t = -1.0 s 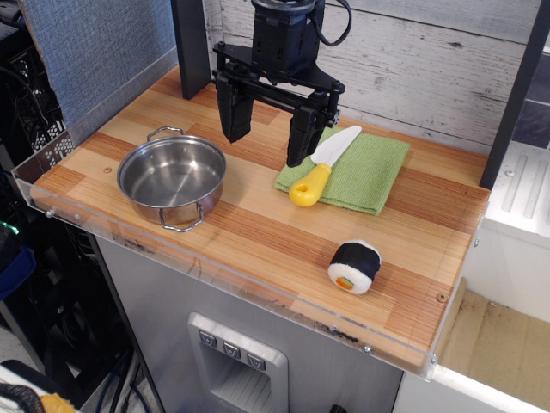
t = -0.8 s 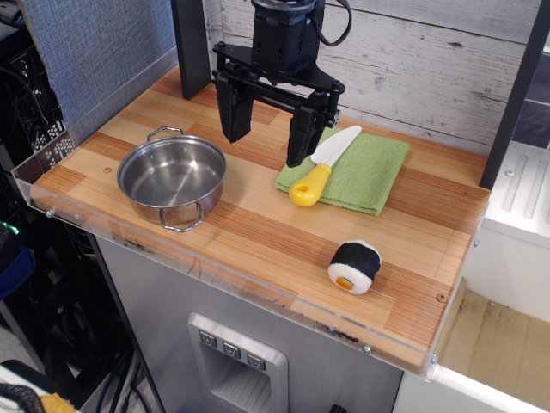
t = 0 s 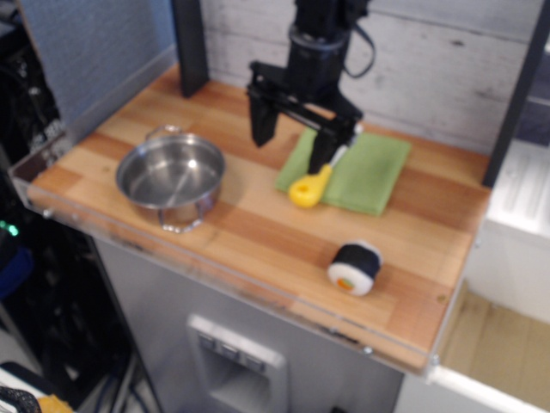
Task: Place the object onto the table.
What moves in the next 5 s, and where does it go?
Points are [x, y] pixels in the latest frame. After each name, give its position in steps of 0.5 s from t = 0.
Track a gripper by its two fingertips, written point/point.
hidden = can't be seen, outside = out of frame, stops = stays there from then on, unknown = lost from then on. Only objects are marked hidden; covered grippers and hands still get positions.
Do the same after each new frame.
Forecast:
toy knife with yellow handle: [323, 166] [323, 166] [323, 166] [326, 167] [321, 165] [325, 148] [293, 112] [220, 84] [176, 91] [168, 99] [155, 110]
black robot gripper: [261, 144]/[316, 171] [264, 165]/[317, 192] [266, 176]/[318, 199] [273, 180]/[321, 199] [284, 186]/[316, 197] [288, 168]/[321, 179] [255, 132]/[289, 144] [183, 103]/[215, 113] [141, 108]/[169, 117] [133, 113]/[159, 123] [119, 119]/[143, 129]

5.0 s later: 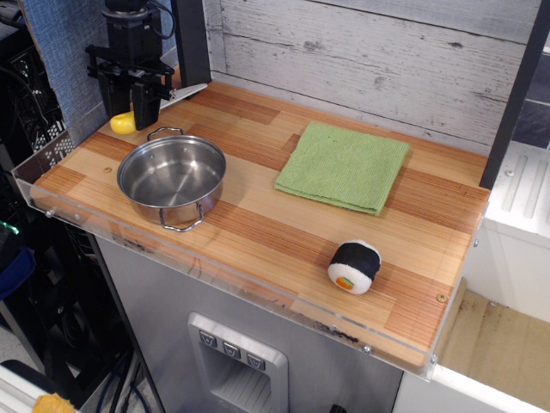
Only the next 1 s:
toy knife with yellow handle: [155, 110] [160, 127] [161, 130]
steel pot with two handles: [173, 180] [179, 193] [180, 195]
black robot gripper: [119, 119]/[143, 129] [126, 133]/[165, 146] [128, 76]/[178, 96]

